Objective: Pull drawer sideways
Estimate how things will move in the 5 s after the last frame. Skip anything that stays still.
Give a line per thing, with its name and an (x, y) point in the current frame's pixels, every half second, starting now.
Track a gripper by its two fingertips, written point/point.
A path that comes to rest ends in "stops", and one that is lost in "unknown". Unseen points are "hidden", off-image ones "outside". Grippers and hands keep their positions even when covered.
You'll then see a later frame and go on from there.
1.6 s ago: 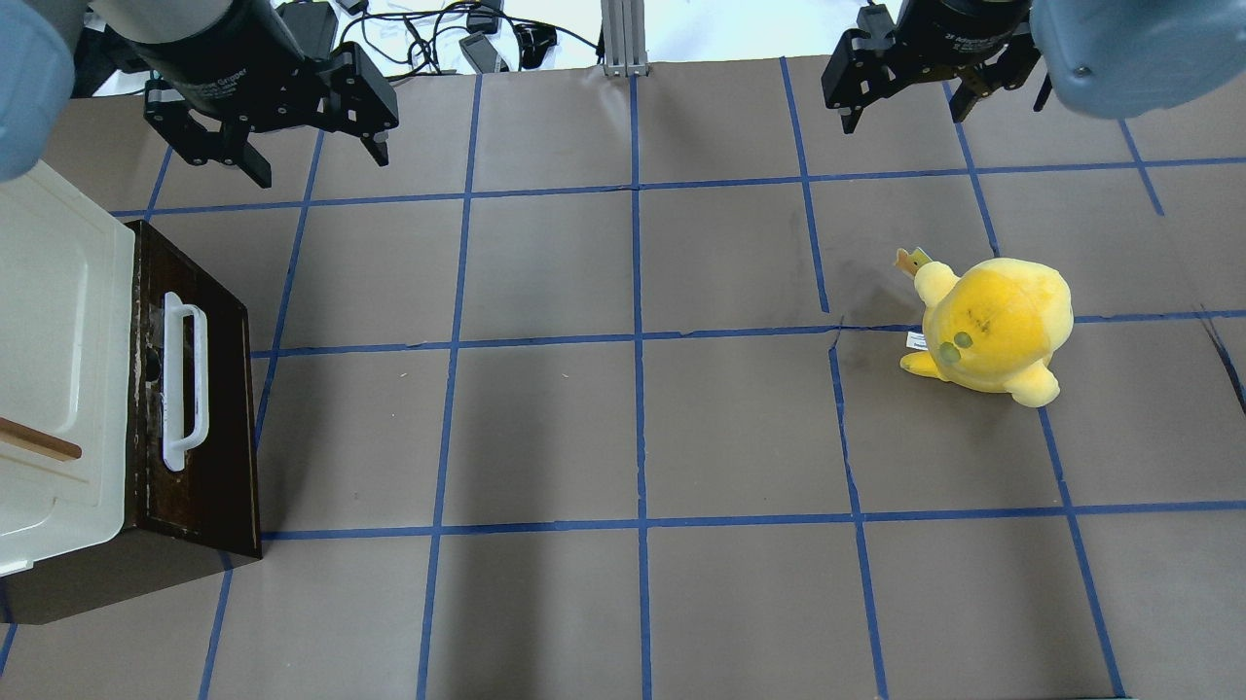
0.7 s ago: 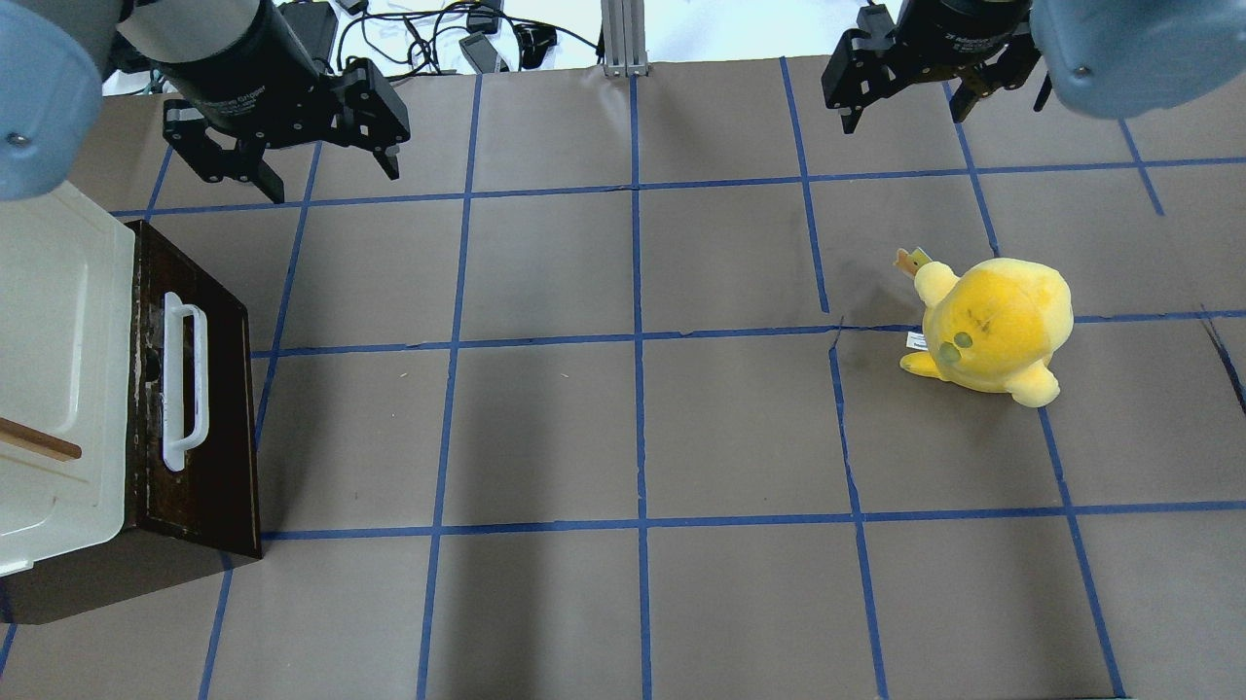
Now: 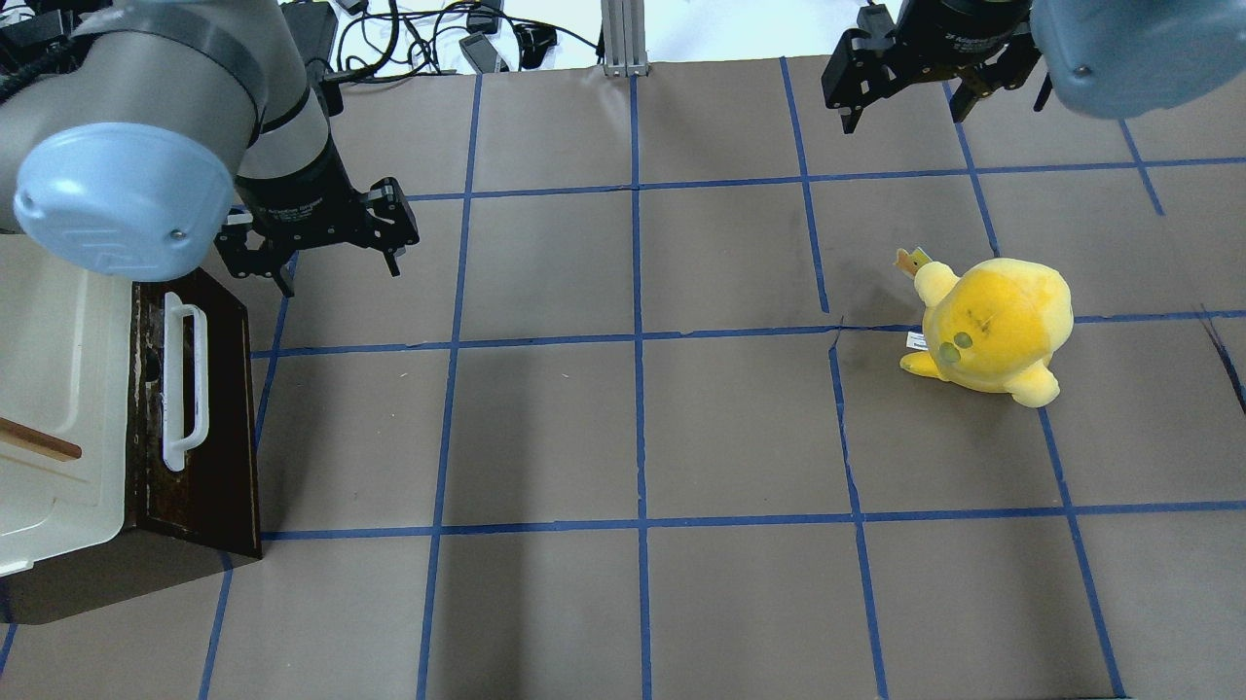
wooden drawer with white handle: (111, 383) (111, 383) (111, 383) (111, 383) (111, 383) (115, 382) (120, 382) (126, 381) (134, 381) (134, 381) (145, 380)
robot's left gripper: (296, 287)/(391, 267) (261, 355)/(353, 347) (209, 378)/(299, 385) (188, 378)/(274, 390) (182, 384)/(261, 395) (192, 391)/(266, 402) (201, 388)/(273, 399) (216, 376)/(290, 386) (226, 360)/(300, 372) (208, 338)/(283, 355) (198, 358)/(270, 369)

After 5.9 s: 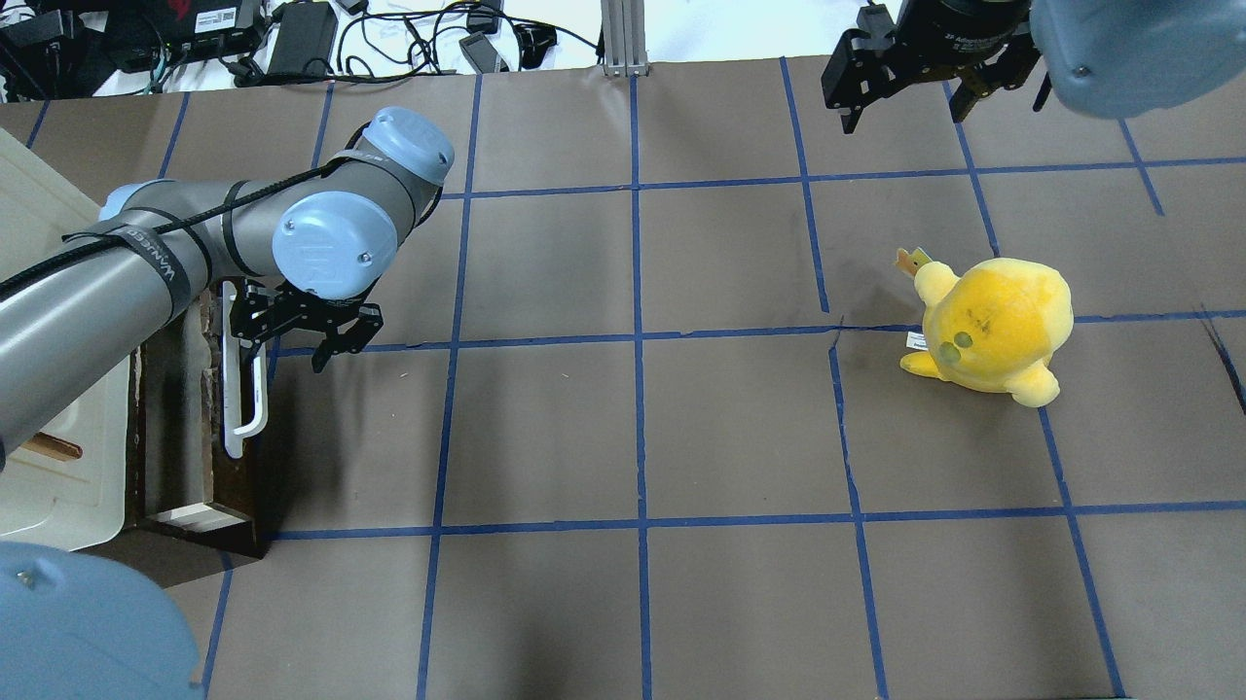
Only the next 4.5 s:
wooden drawer with white handle: (167, 379) (207, 378) (219, 377) stops
robot's left gripper: (249, 360)/(312, 366) (295, 347)/(357, 351) (323, 335)/(385, 340) (308, 323)/(378, 330) (282, 301)/(377, 306) (330, 293)/(441, 279) (305, 247)/(408, 241) (307, 223)/(406, 211) (334, 228)/(434, 220) (333, 232)/(434, 225)

